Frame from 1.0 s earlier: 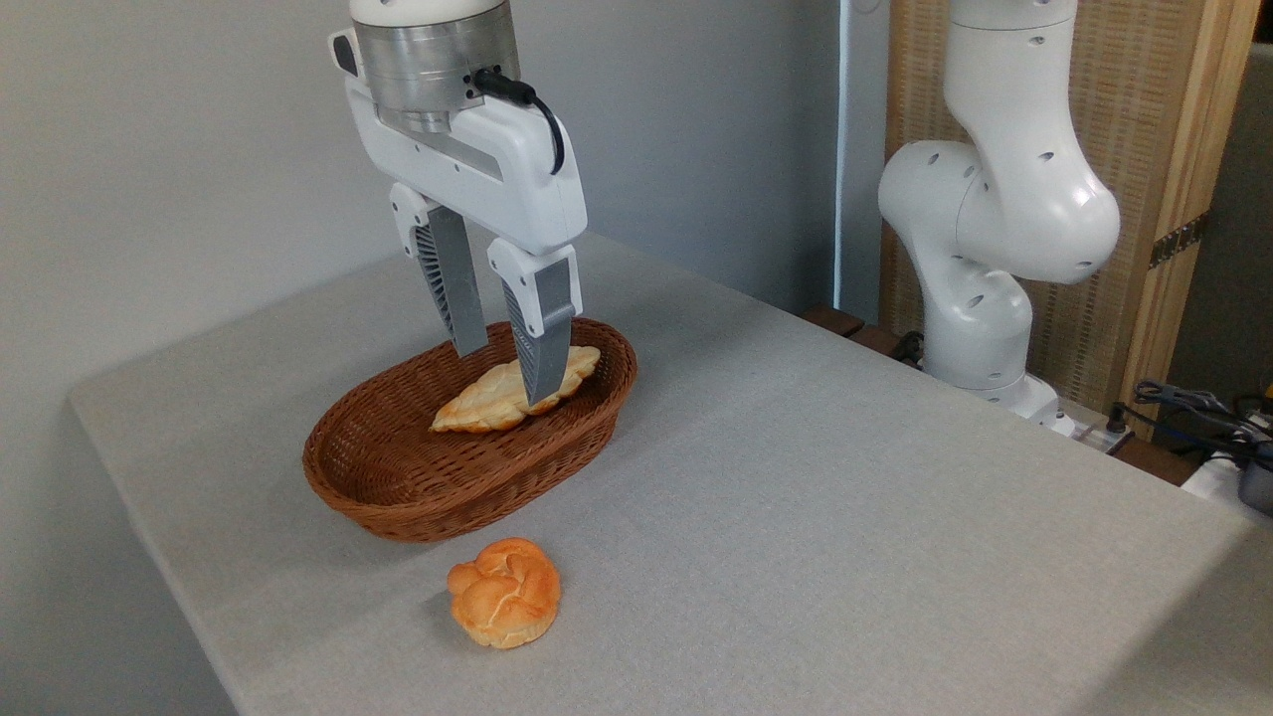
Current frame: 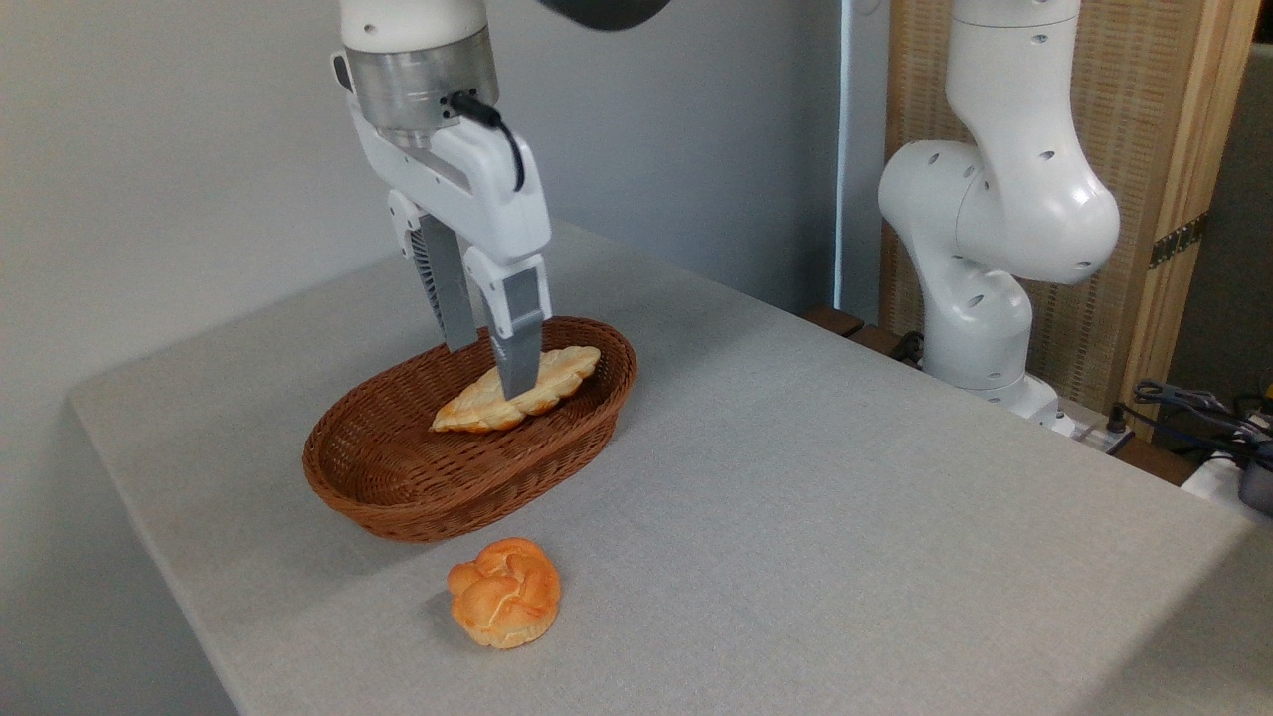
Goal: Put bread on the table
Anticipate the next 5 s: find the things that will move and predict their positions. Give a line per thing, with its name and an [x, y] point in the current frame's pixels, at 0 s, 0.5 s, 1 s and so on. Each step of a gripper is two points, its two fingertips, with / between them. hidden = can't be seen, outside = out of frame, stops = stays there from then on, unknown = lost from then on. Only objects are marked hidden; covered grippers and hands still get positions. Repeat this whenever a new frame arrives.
long braided bread loaf: [515, 392] [515, 392] [514, 388] [514, 384] [515, 388] [504, 383] [494, 378] [545, 381] [648, 421] [684, 471] [684, 471]
robot gripper: [459, 348]/[517, 396] [476, 355]/[513, 400] [498, 380]/[533, 424] [503, 387]/[536, 426] [509, 394]/[533, 424] [498, 385]/[519, 410] [488, 376]/[505, 397] [535, 376]/[554, 397] [625, 388]/[655, 416] [619, 375]/[670, 417] [513, 348]/[579, 392]

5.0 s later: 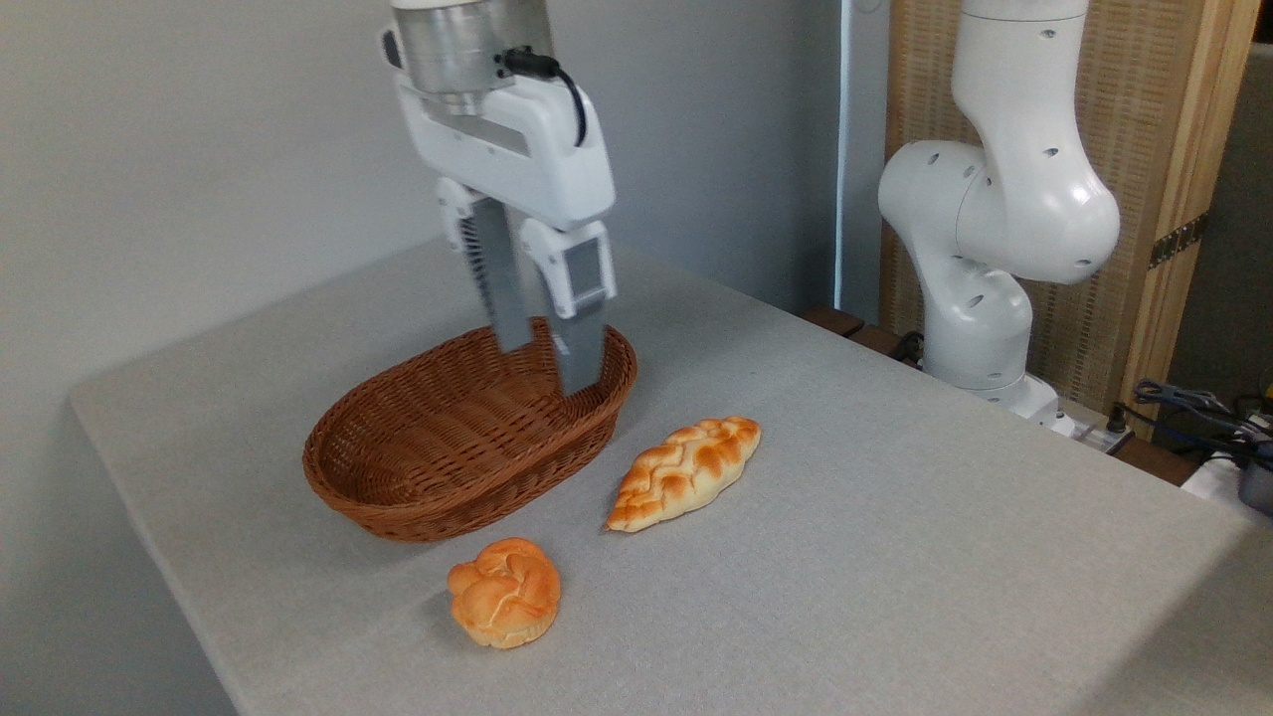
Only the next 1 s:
robot gripper: [513, 348]/[579, 392] [463, 346]/[533, 392] [479, 342]/[551, 388]

